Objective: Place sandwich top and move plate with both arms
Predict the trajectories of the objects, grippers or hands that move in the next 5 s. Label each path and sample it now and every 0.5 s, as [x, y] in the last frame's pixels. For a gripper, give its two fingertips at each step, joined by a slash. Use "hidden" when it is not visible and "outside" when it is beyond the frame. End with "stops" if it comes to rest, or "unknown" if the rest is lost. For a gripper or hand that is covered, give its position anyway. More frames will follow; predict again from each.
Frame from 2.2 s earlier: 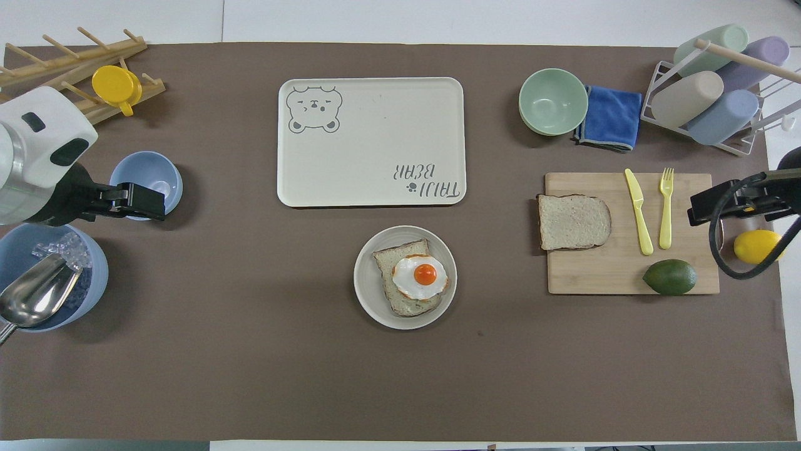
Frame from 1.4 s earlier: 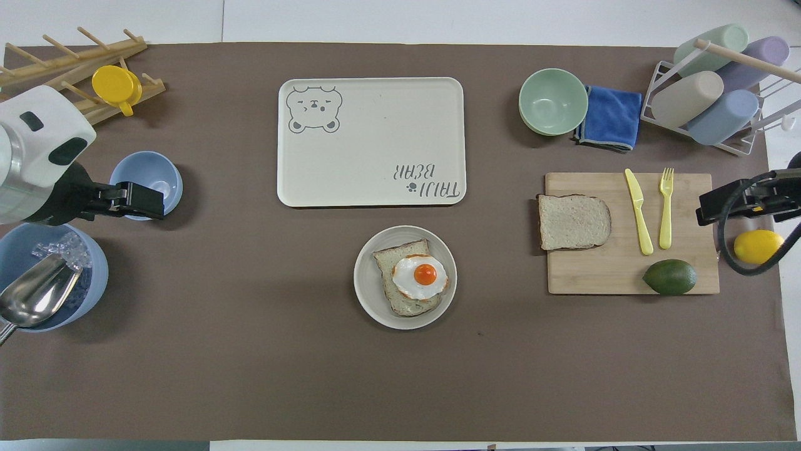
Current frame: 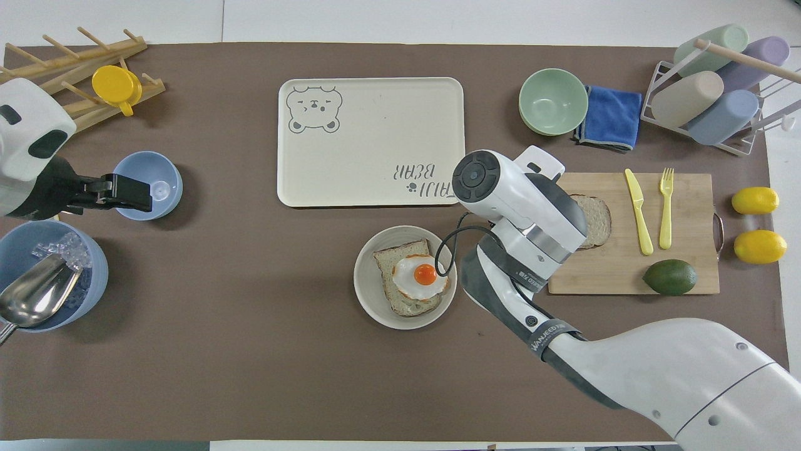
plain bread slice: [573, 222] [573, 222] [573, 222] [558, 225] [535, 229] [451, 248] [417, 262] [415, 268] [410, 272] stops
robot's right gripper: [564, 214]/[519, 220] [565, 221]/[526, 226] [562, 228]/[534, 232] [558, 230]/[550, 232] [539, 235]/[534, 237] [431, 261]/[426, 262] [418, 272]/[413, 273] [411, 276]/[406, 277] [404, 281]/[374, 283] [461, 240]/[406, 237] [662, 216]/[589, 214]

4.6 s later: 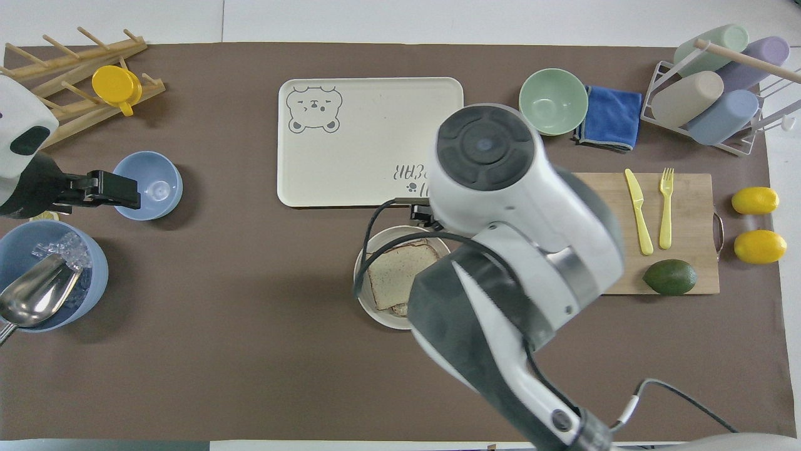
robot's left gripper: [133, 199]/[67, 205] [133, 199]/[67, 205] [145, 201]/[81, 207] [269, 232]/[217, 237] [345, 265]/[300, 269] [355, 270]/[315, 272] [360, 272]/[324, 275] [362, 274]/[333, 276] [360, 276]/[347, 277] [358, 277]/[356, 277] [359, 275]/[357, 275]
robot's right gripper: [499, 225]/[440, 222] [688, 219]/[613, 218] [783, 213]/[709, 215] [775, 217]/[702, 221] [783, 217]/[712, 220] [782, 216]/[711, 215] [783, 217]/[713, 216] [769, 217]/[702, 216] stops

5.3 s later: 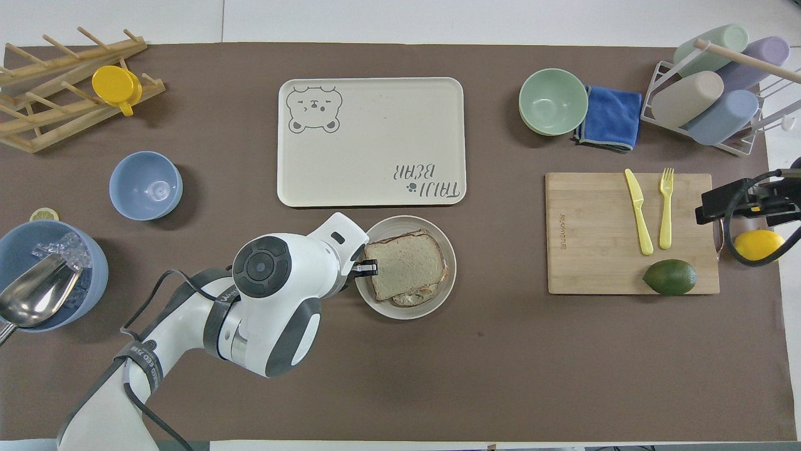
plain bread slice: [405, 264] [386, 223] [363, 161] [356, 134] [362, 134] [368, 137] stops
round white plate: [404, 267] [387, 226] [366, 166] [361, 139] [365, 138] [370, 140] stops
bread slice with fried egg: [409, 268] [392, 229] [371, 169] [364, 142] [368, 141] [373, 143] stops
robot's left gripper: [358, 268]/[356, 268] [335, 230]/[333, 231] [312, 173]/[310, 174] [310, 150]/[308, 151] [315, 142]/[314, 142] [324, 146]/[320, 147] [332, 140]/[299, 148] [288, 118]/[249, 130] [201, 131]/[148, 139] [152, 186]/[87, 190] [153, 217]/[90, 218]

